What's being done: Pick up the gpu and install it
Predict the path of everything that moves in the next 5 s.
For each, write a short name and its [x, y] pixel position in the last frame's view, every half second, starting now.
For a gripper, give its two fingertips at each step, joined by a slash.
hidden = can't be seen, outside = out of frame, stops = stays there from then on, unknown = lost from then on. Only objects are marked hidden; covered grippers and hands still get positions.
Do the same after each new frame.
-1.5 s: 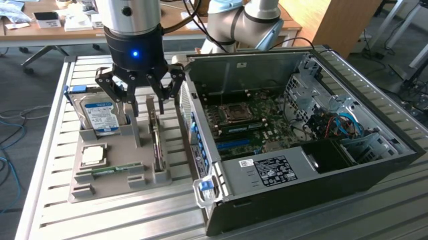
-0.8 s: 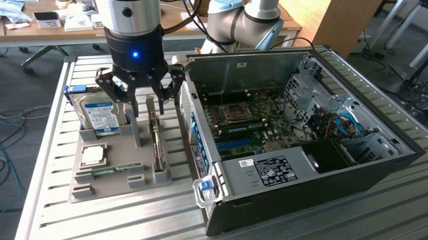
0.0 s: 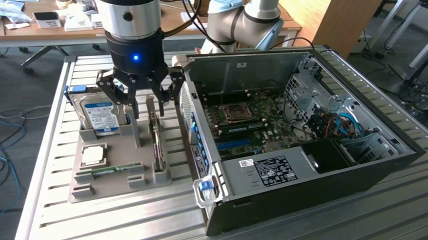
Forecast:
gripper: [161, 115]/[138, 117] [161, 115]/[138, 117] [161, 115]/[138, 117] [161, 117]/[139, 119] [161, 119]/[139, 121] [162, 120]/[139, 123] [162, 120]/[139, 123] [162, 121]/[139, 123] [162, 122]/[140, 124] stops

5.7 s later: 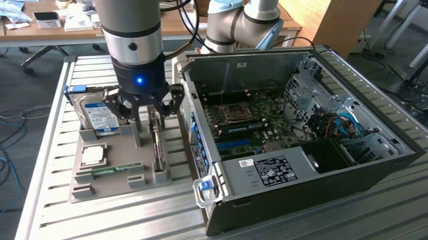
gripper: [162, 128]/[141, 130] [163, 130]/[141, 132] [163, 132]/[142, 134] [163, 133]/[142, 135] [164, 134]/[143, 136] [165, 135]/[144, 138] [165, 138]/[145, 140] [165, 140]/[145, 142] stops

